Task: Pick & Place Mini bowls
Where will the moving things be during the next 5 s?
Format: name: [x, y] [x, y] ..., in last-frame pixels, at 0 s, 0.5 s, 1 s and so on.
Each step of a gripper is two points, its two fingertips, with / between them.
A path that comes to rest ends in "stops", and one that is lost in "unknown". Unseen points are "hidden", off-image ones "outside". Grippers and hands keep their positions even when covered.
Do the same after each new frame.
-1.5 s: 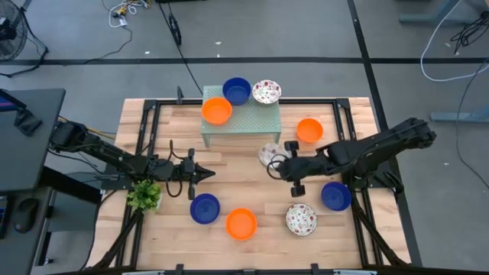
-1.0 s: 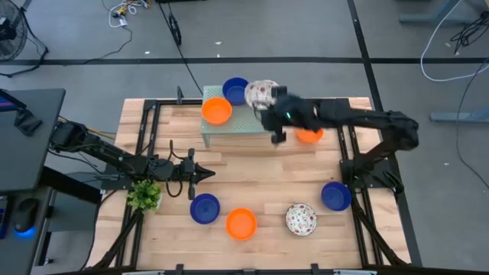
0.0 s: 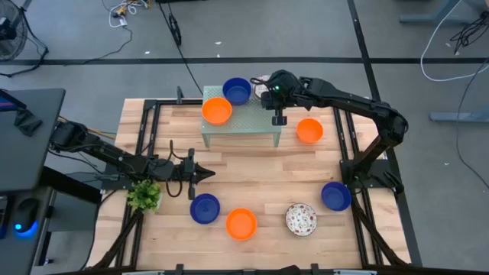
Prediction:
robot's right gripper: [267, 101]/[267, 101] [268, 102]/[268, 102] [266, 104]/[266, 104] [266, 104]/[266, 103] [267, 106]/[267, 102] [267, 106]/[267, 102] [267, 107]/[267, 102] [268, 108]/[268, 101] [263, 100]/[263, 99] [264, 101]/[264, 101] [274, 93]/[274, 93]

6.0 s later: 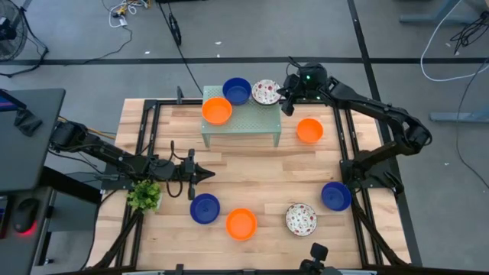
orange bowl: [241, 224] [241, 224] [241, 224] [241, 224] [241, 224] [241, 224] [240, 223] [240, 222] [240, 221] [238, 198] [228, 116]
robot's left gripper: [215, 174]/[215, 174] [215, 174]/[215, 174] [215, 175]/[215, 175] [233, 205]/[233, 205] [237, 235]/[233, 242] [235, 235]/[232, 242] [236, 236]/[235, 239] [237, 236]/[235, 240] [236, 236]/[236, 237] [236, 214]/[236, 214] [230, 133]/[230, 134]
robot's right gripper: [277, 92]/[277, 92] [276, 87]/[277, 87] [267, 153]/[267, 153] [264, 178]/[264, 177] [269, 172]/[269, 172] [270, 177]/[270, 177] stops

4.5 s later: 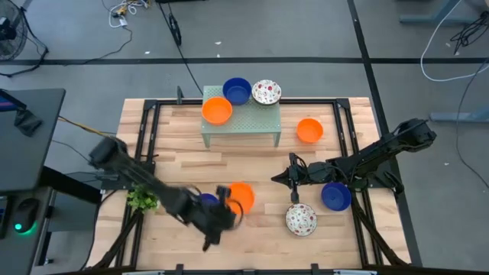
orange bowl: [238, 198] [228, 116] [216, 105] [217, 107] stops
robot's left gripper: [236, 214]/[236, 214] [230, 133]/[230, 134] [220, 115]/[220, 115] [223, 116]/[223, 117] [223, 118]/[223, 119] [223, 116]/[225, 122] [214, 138]/[215, 147] [206, 216]/[204, 224] [204, 223]/[203, 231] [209, 217]/[207, 224] [209, 218]/[208, 224]

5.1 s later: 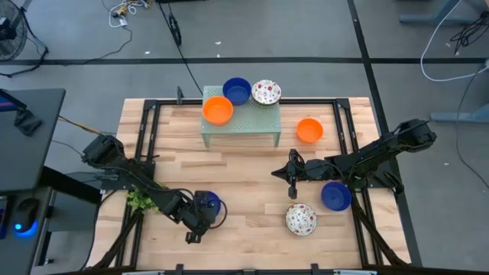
blue bowl: [206, 205] [210, 204] [231, 186] [250, 150] [244, 128] [238, 105] [234, 92] stops
robot's left gripper: [210, 218]/[209, 224] [211, 217]/[211, 221] [226, 215]/[226, 215] [250, 129]/[250, 130] [237, 93]/[237, 94] [239, 99]/[239, 100] [237, 100]/[237, 102] [239, 92]/[241, 99] [242, 157]/[242, 161] [242, 209]/[242, 209] [239, 194]/[239, 195]
robot's right gripper: [271, 174]/[271, 174] [271, 174]/[271, 174] [271, 174]/[271, 174] [271, 174]/[271, 174] [271, 173]/[271, 172] [271, 170]/[271, 170] [271, 170]/[271, 170] [271, 170]/[271, 170] [271, 178]/[271, 178] [273, 200]/[271, 197] [296, 235]/[292, 224]

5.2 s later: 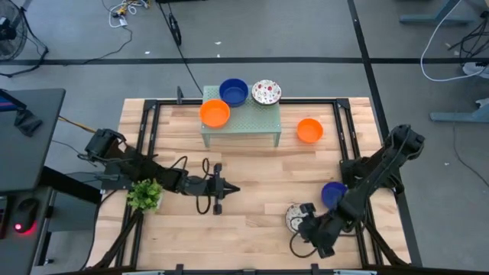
white floral bowl: [301, 219] [300, 217] [293, 210] [274, 172] [265, 110] [266, 86] stops
robot's left gripper: [240, 189]/[240, 190] [241, 184]/[241, 185] [240, 188]/[240, 188] [238, 197]/[238, 198] [236, 200]/[236, 201] [238, 192]/[238, 193] stops
robot's right gripper: [304, 241]/[300, 232] [301, 236]/[299, 230] [299, 229]/[299, 228] [277, 197]/[277, 197] [268, 110]/[268, 110] [266, 101]/[266, 101] [269, 102]/[269, 102] [268, 104]/[268, 103] [267, 102]/[267, 101] stops

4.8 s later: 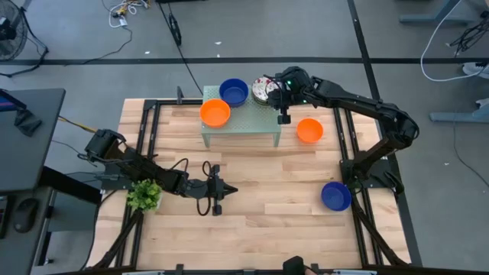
blue bowl: [336, 196] [336, 196] [336, 196] [336, 196] [336, 196] [336, 196] [336, 196] [336, 197] [336, 197] [324, 197] [309, 197]
robot's right gripper: [267, 102]/[267, 100] [268, 105]/[268, 97] [263, 96]/[263, 95] [260, 98]/[260, 98] [262, 97]/[262, 96] [280, 140]/[280, 140] [317, 198]/[317, 198] [332, 218]/[333, 207] [334, 215]/[334, 208] [332, 212]/[332, 210] [302, 210]/[302, 210]

